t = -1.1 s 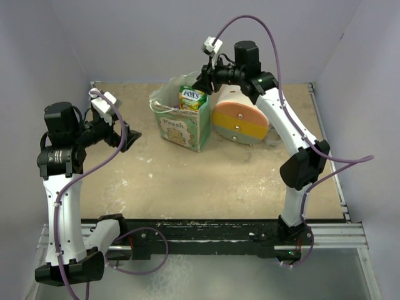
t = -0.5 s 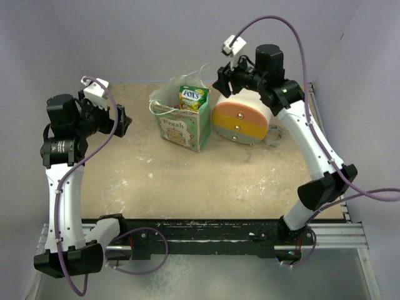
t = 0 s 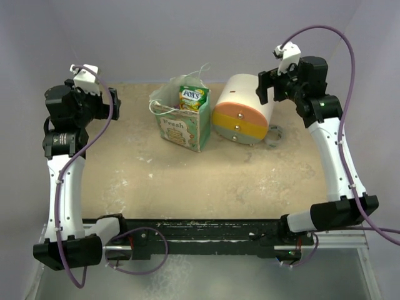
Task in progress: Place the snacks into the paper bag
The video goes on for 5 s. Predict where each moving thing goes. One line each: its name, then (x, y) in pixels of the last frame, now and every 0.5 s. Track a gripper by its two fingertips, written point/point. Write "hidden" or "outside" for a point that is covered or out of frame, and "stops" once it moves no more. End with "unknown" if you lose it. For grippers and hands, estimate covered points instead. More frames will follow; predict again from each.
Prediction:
robot's left gripper: (93, 95)/(119, 100) (95, 89)/(121, 95) (96, 88)/(122, 95) (98, 100)/(124, 106) (97, 118)/(124, 124) (89, 112)/(117, 117) stops
robot's right gripper: (258, 90)/(282, 81) (269, 94)/(294, 88) (276, 96)/(303, 91) (285, 98)/(315, 92) (288, 103)/(318, 97) (293, 107)/(323, 102) stops

